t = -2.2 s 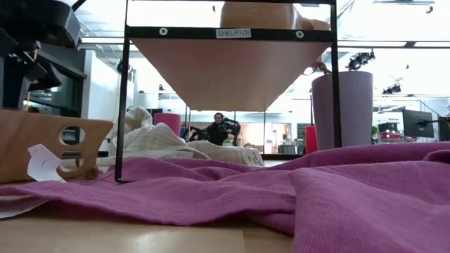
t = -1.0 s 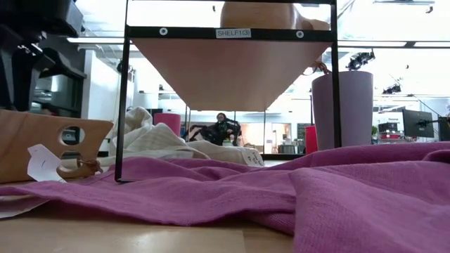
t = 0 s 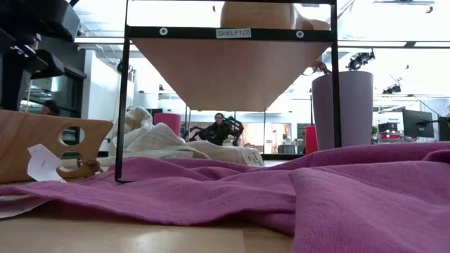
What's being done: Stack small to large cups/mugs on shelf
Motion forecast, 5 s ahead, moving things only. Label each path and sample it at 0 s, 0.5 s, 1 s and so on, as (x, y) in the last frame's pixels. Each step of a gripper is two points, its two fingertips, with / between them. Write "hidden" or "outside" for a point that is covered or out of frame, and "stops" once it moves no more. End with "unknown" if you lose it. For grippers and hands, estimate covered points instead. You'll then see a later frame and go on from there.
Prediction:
wooden cup with two-hole handle: (39, 146) (39, 146) (38, 146) (35, 144) (25, 131) (29, 84) (52, 52) (80, 24) (113, 11) (149, 9) (185, 7)
robot's left gripper: (12, 114)/outside (13, 121)/outside (8, 129)/outside (1, 128)/outside outside (9, 83)/(9, 83) (38, 35)/(38, 35) (67, 11)/(67, 11) (117, 21)/(117, 21) (160, 15)/(160, 15) (182, 18)/(182, 18)

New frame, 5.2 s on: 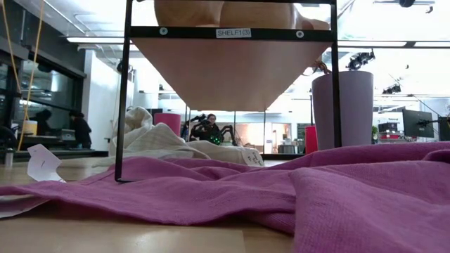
wooden cup with two-hole handle: (200, 6) (195, 8) (190, 11) (189, 11) (186, 11) (188, 11) (191, 11) stops
wooden cup with leather strap: (269, 14) (269, 14) (269, 14) (269, 14) (269, 14) (271, 14) (277, 15) (285, 16) stops
robot's left gripper: (181, 19)/(181, 19) (173, 28)/(173, 28) (174, 33)/(174, 33) (173, 32)/(173, 32) (168, 34)/(168, 34) (173, 37)/(173, 37) (176, 34)/(176, 34) stops

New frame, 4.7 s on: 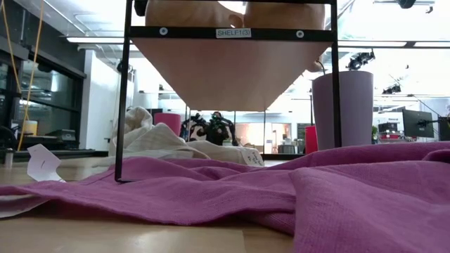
robot's left gripper: (177, 35)/(178, 35) (184, 24)/(185, 23) (182, 23)/(183, 22) (185, 21)/(186, 20) (185, 25)/(186, 23) (188, 23)/(189, 21) (188, 25)/(190, 19) outside outside outside outside

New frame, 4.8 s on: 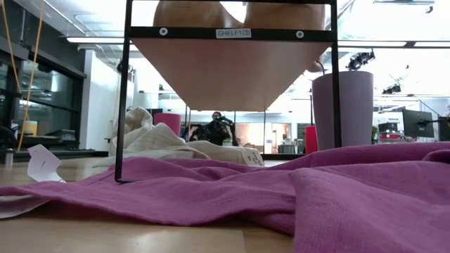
robot's left gripper: outside outside outside outside outside outside outside outside outside stops
robot's right gripper: outside outside outside (346, 21)/(348, 26) (344, 56)/(346, 59) (317, 68)/(320, 70) (310, 83)/(313, 85) (323, 87)/(325, 88) (317, 84)/(319, 86) (316, 86)/(319, 88) (313, 99)/(317, 101)

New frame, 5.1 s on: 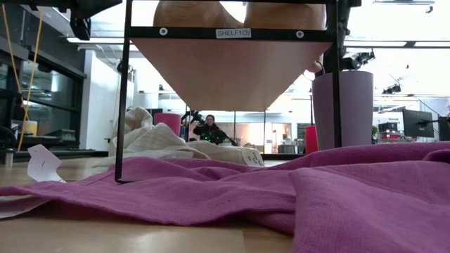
robot's left gripper: (123, 0)/outside (123, 2)/outside (123, 6)/outside (123, 10)/(121, 3) stops
robot's right gripper: (312, 104)/(316, 105) (312, 116)/(315, 117) (321, 124)/(323, 124) (321, 123)/(323, 124) (321, 112)/(323, 114) (317, 118)/(319, 119) (314, 128)/(315, 128) (312, 131)/(313, 132) (312, 132)/(314, 133) (313, 132)/(314, 132) (310, 135)/(311, 136)

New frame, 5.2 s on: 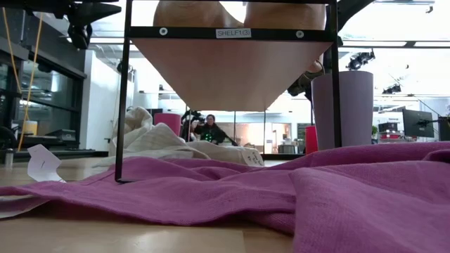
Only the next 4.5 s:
red plastic cup: (317, 142) (317, 142) (317, 141) (314, 122) (312, 77) hidden (248, 16) (246, 12) (238, 6) (238, 6)
robot's right gripper: (312, 137)/(313, 138) (312, 142)/(313, 143) (313, 140)/(313, 140) (312, 117)/(312, 117) (314, 73)/(314, 73) (283, 3)/(283, 3) (269, 8)/(269, 8) (256, 9)/(256, 9) (240, 12)/(240, 12) (233, 15)/(233, 15)

